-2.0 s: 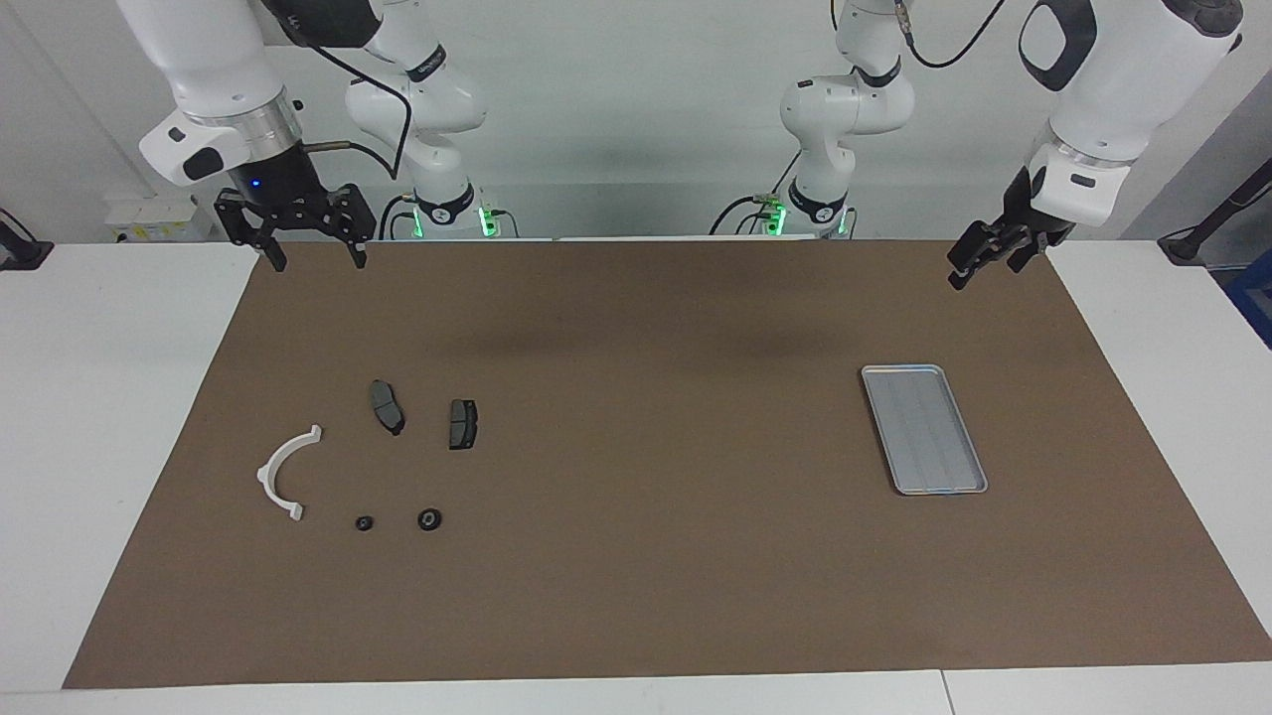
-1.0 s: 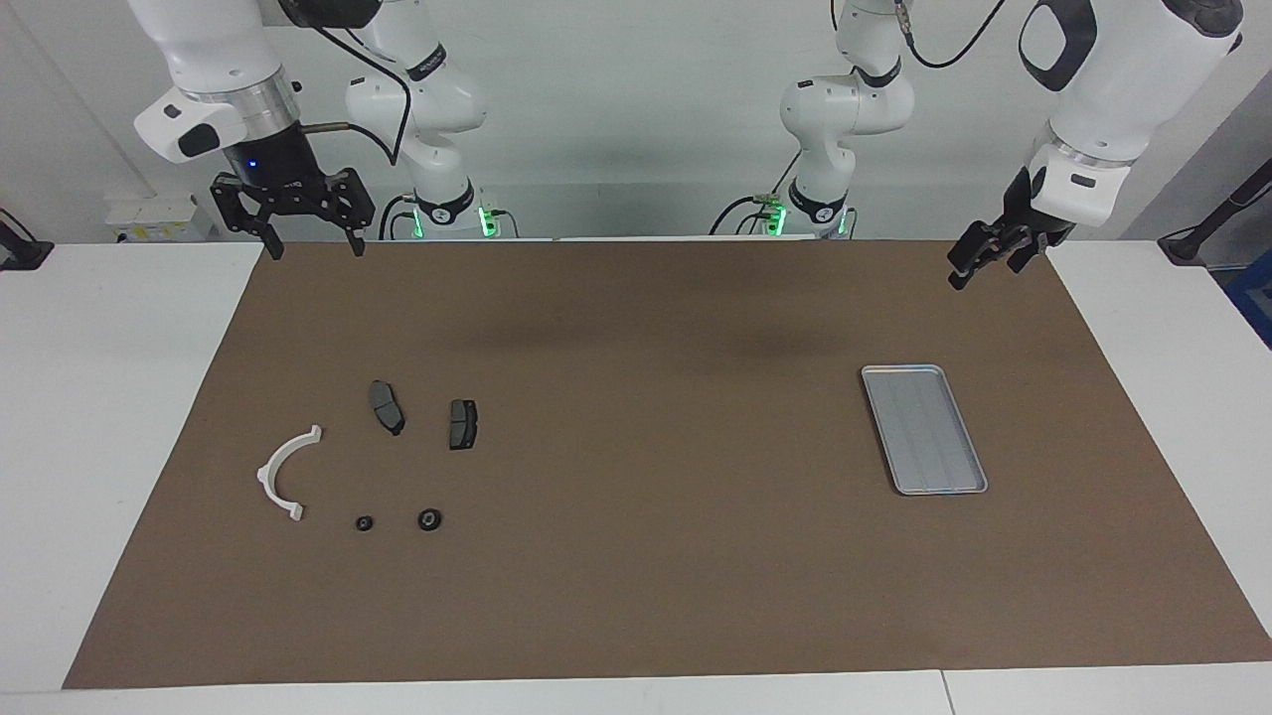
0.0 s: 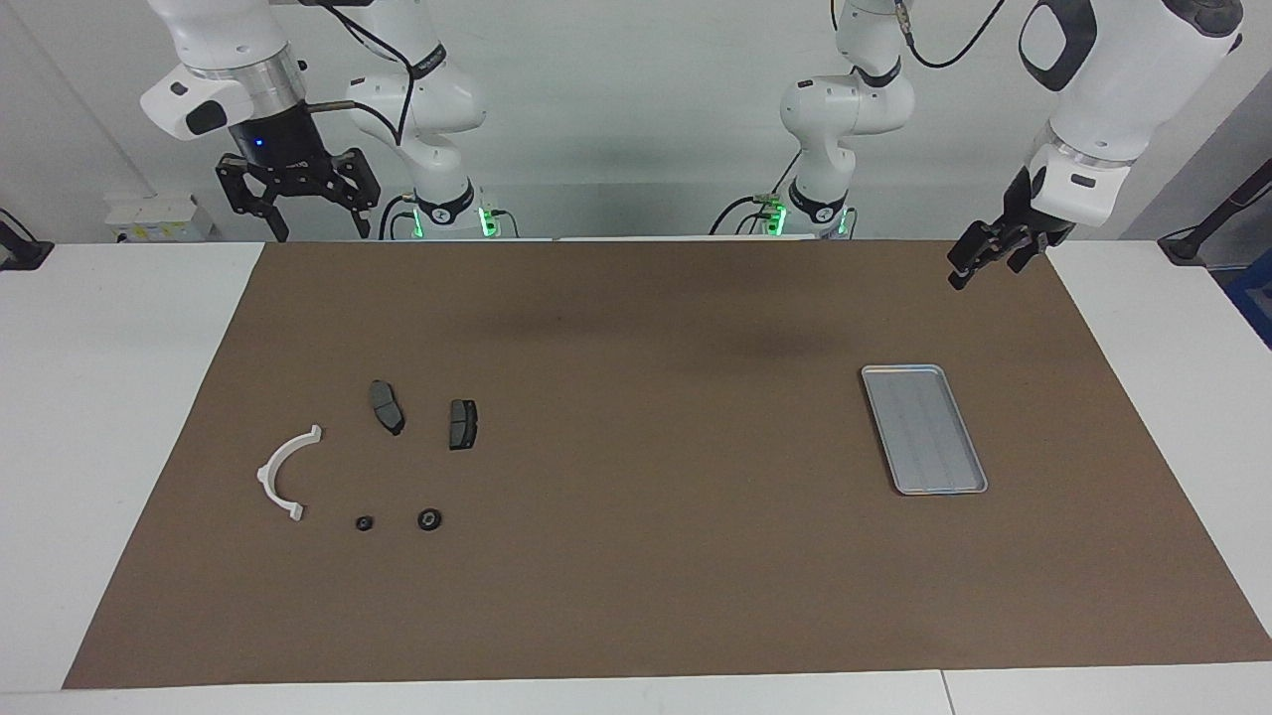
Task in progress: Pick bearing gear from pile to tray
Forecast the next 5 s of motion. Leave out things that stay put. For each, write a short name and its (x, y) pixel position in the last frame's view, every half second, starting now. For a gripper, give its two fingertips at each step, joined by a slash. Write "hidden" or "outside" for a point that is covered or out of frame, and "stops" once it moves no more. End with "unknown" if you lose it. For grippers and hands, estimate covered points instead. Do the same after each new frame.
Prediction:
robot's right gripper: (287, 237)/(362, 234) (313, 298)/(386, 294) (348, 390)/(413, 389) (380, 467)/(438, 468) (395, 499)/(453, 498) (394, 516)/(453, 515) (396, 520)/(450, 520) (397, 521)/(445, 522) (405, 517)/(441, 519) (416, 519)/(438, 520) (416, 517)/(437, 518)

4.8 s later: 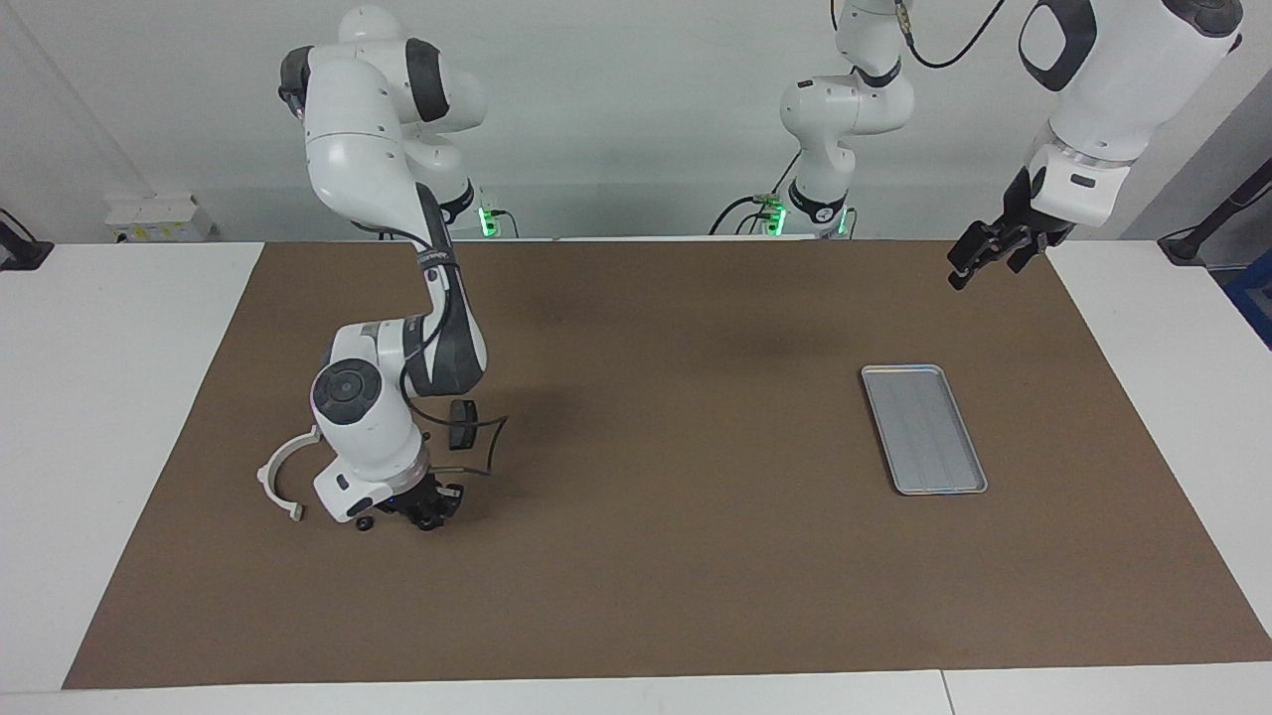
larger black bearing gear: (429, 518) (422, 497) (481, 436) (591, 384) (668, 357) (709, 376) (696, 399) (691, 405) stops
robot's right gripper: (416, 519)/(438, 520) (409, 499)/(432, 501) (459, 432)/(483, 436) (577, 378)/(598, 386) (666, 347)/(686, 356) (698, 371)/(717, 379) (687, 397)/(705, 406) (682, 408)/(699, 417) (676, 408)/(699, 420) (648, 388)/(695, 414) (535, 400)/(596, 417)

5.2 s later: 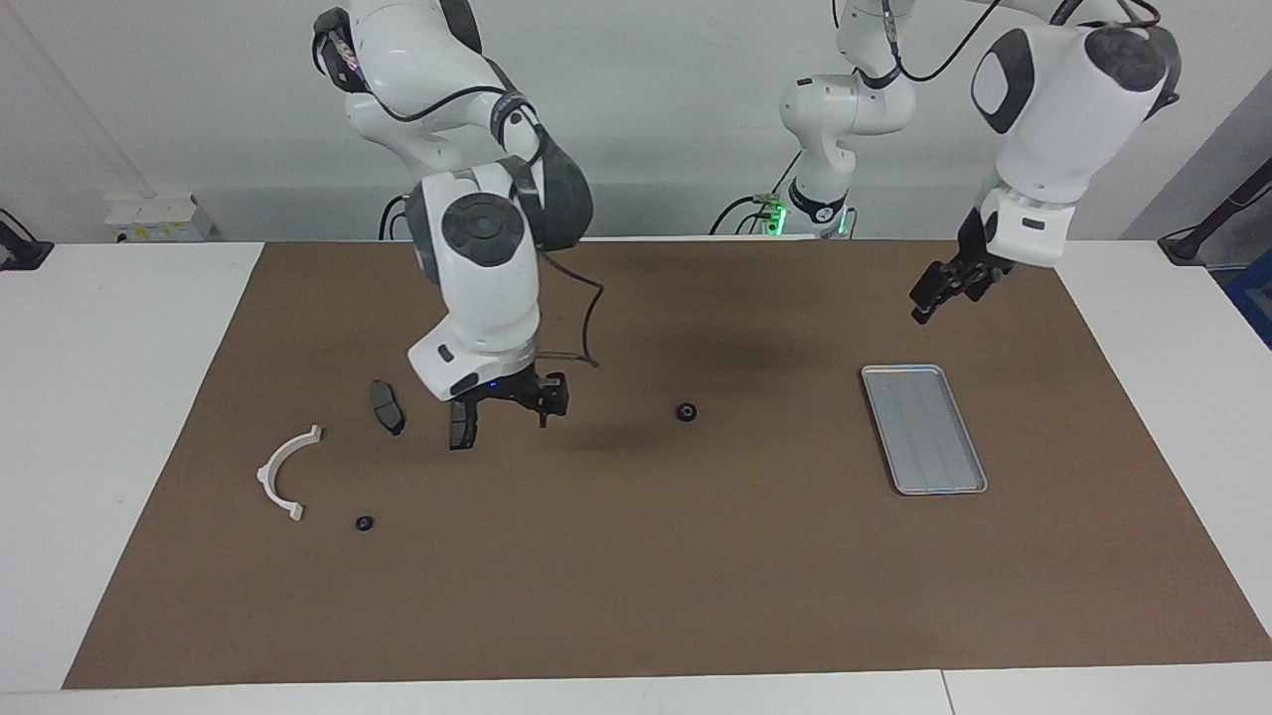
larger black bearing gear: (686, 411) (686, 411) (686, 411) (686, 411) (686, 411) (686, 411) (695, 412) (726, 413) (862, 397) (907, 388) (908, 385)
robot's left gripper: (925, 318)/(972, 296) (801, 406)/(846, 380) (711, 450)/(752, 424) (686, 438)/(723, 415) (681, 432)/(714, 412) (676, 428)/(706, 410) (680, 424)/(699, 413) (715, 423)/(730, 413) (885, 397)/(902, 391) (916, 394)/(933, 391) (906, 391)/(923, 387)
robot's right gripper: (478, 412)/(543, 421) (371, 471)/(437, 466) (330, 489)/(394, 483) (321, 508)/(383, 504) (333, 508)/(392, 507) (332, 512)/(392, 510) (328, 521)/(388, 519) (334, 523)/(382, 522) (341, 525)/(378, 524) (350, 527)/(369, 526) (351, 526)/(366, 526)

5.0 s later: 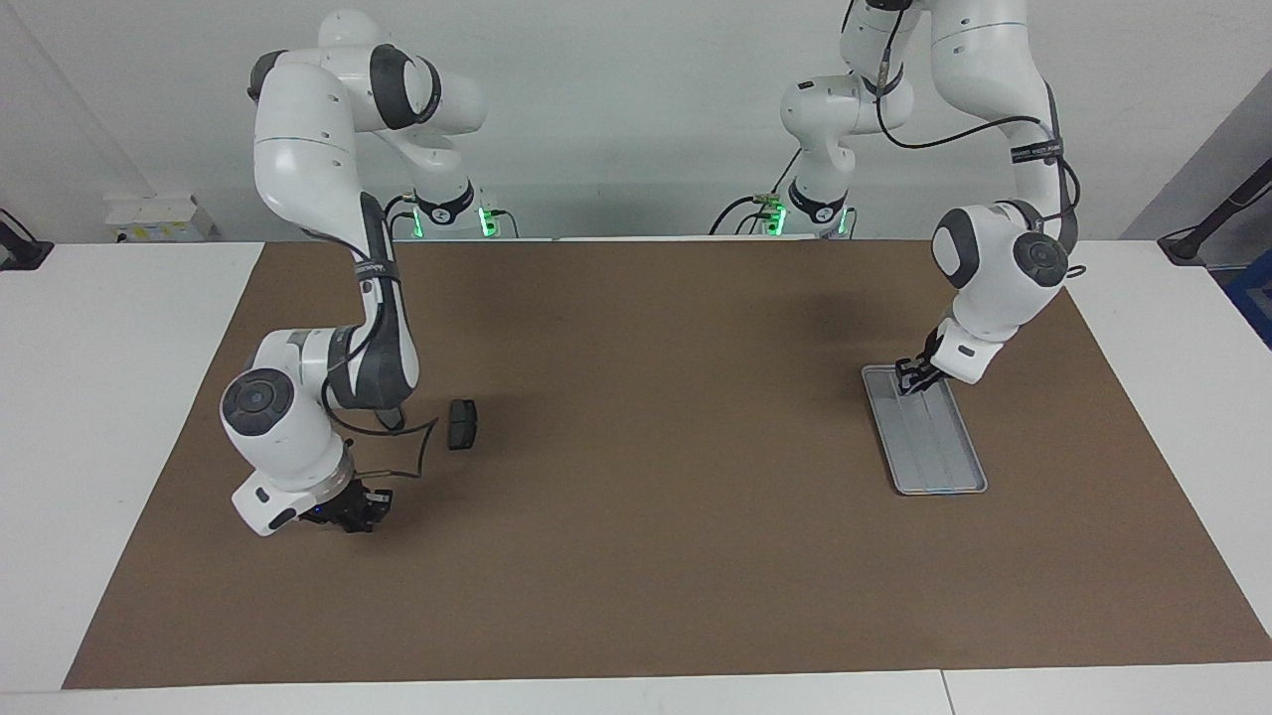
smaller black bearing gear: (364, 522) (370, 498) (458, 433) (599, 362) (660, 336) (684, 371) (687, 398) (678, 407) stops
robot's left gripper: (906, 391)/(923, 387) (902, 392)/(919, 389) (903, 393)/(919, 390) (902, 395)/(921, 391) (895, 395)/(940, 386) (891, 395)/(937, 387) (899, 394)/(946, 385) (869, 403)/(916, 390) (865, 417)/(910, 400) (802, 420)/(846, 399) (698, 427)/(735, 409)
robot's right gripper: (351, 526)/(366, 526) (359, 501)/(375, 501) (470, 414)/(486, 418) (596, 351)/(611, 358) (671, 329)/(684, 335) (682, 374)/(694, 381) (673, 405)/(684, 412) (671, 408)/(682, 415) (648, 402)/(688, 425) (587, 406)/(643, 428) (417, 408)/(489, 406)

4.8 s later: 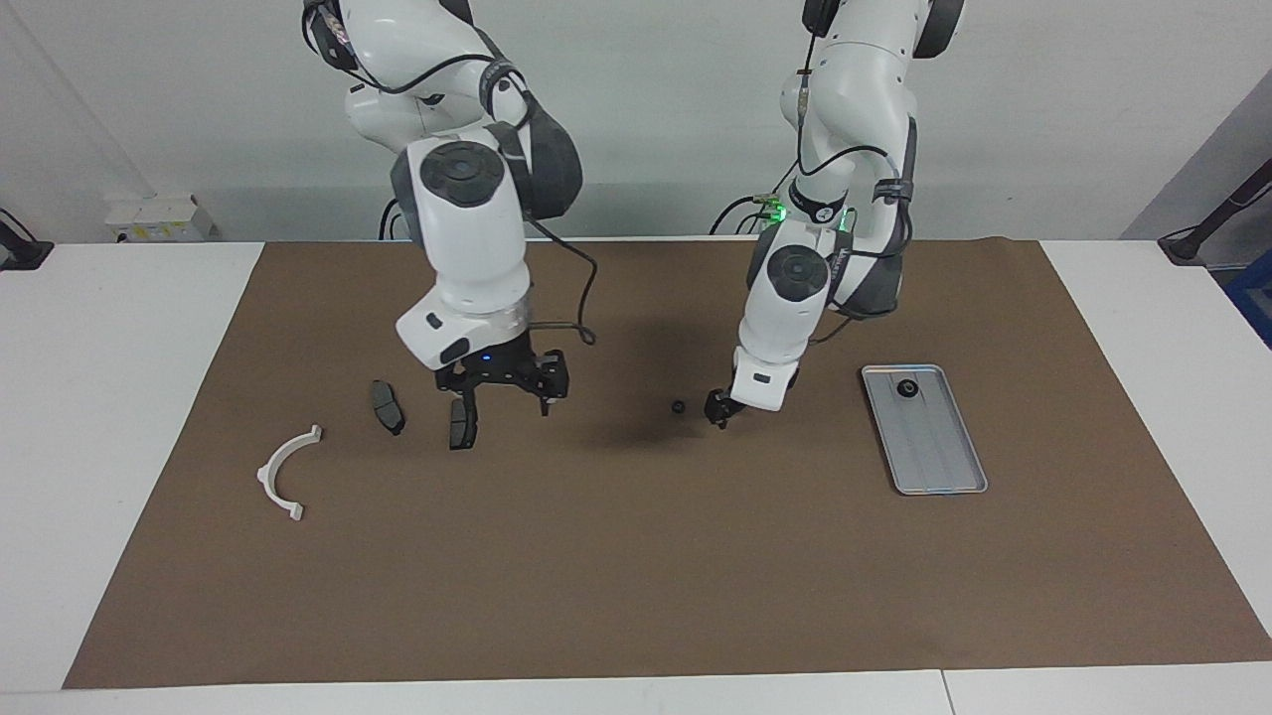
smaller black bearing gear: (678, 407) (678, 407) (678, 407) (678, 407) (678, 407) (749, 415) (820, 423) (890, 426) (926, 431) stops
robot's left gripper: (723, 426)/(765, 405) (688, 427)/(719, 412) (674, 420)/(702, 406) (670, 417)/(693, 405) (672, 418)/(690, 409) (688, 416)/(699, 410) (858, 430)/(869, 424) (934, 425)/(945, 421) (928, 440)/(939, 436) (924, 445)/(935, 441) (915, 449)/(947, 436)
robot's right gripper: (476, 406)/(544, 412) (323, 394)/(400, 385) (269, 360)/(350, 352) (257, 329)/(340, 322) (275, 308)/(350, 301) (275, 296)/(350, 289) (268, 288)/(344, 281) (262, 275)/(339, 268) stops

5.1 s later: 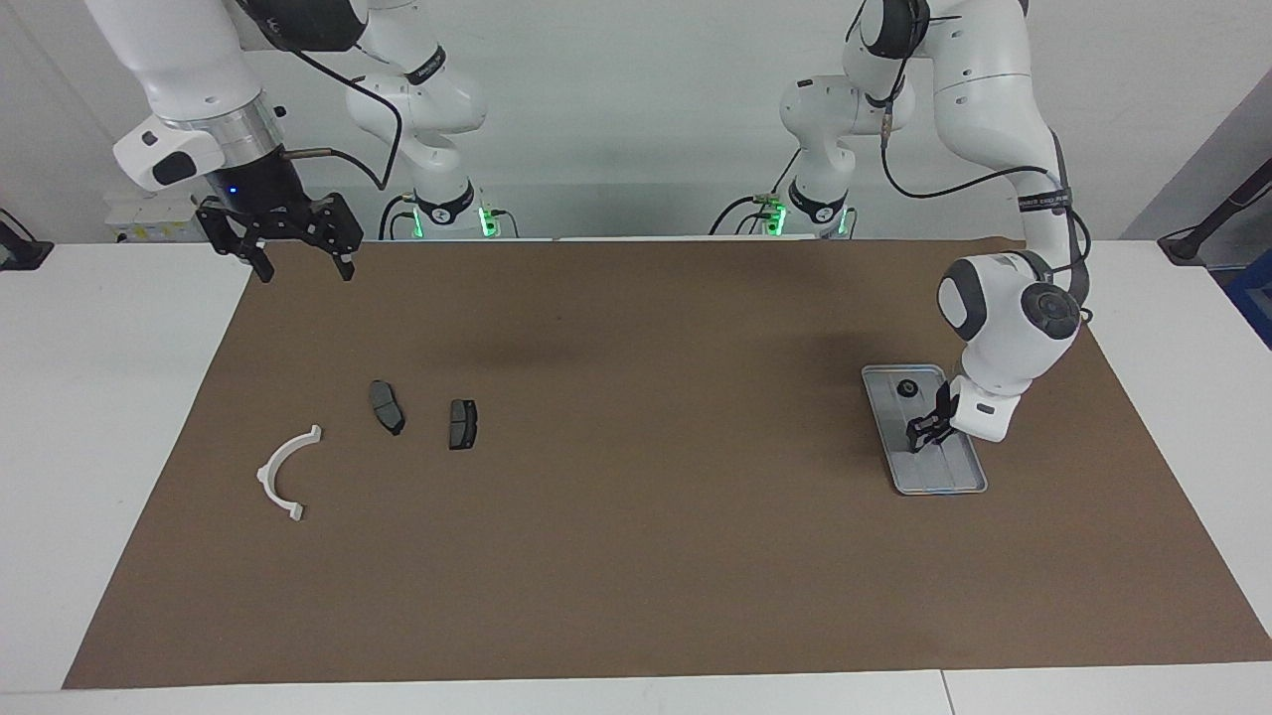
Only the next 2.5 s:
robot's left gripper: (917, 447)/(953, 433) (966, 371)/(1012, 352) (965, 317)/(1013, 299) (963, 315)/(1011, 297) (966, 305)/(1016, 289) (957, 300)/(1009, 286)

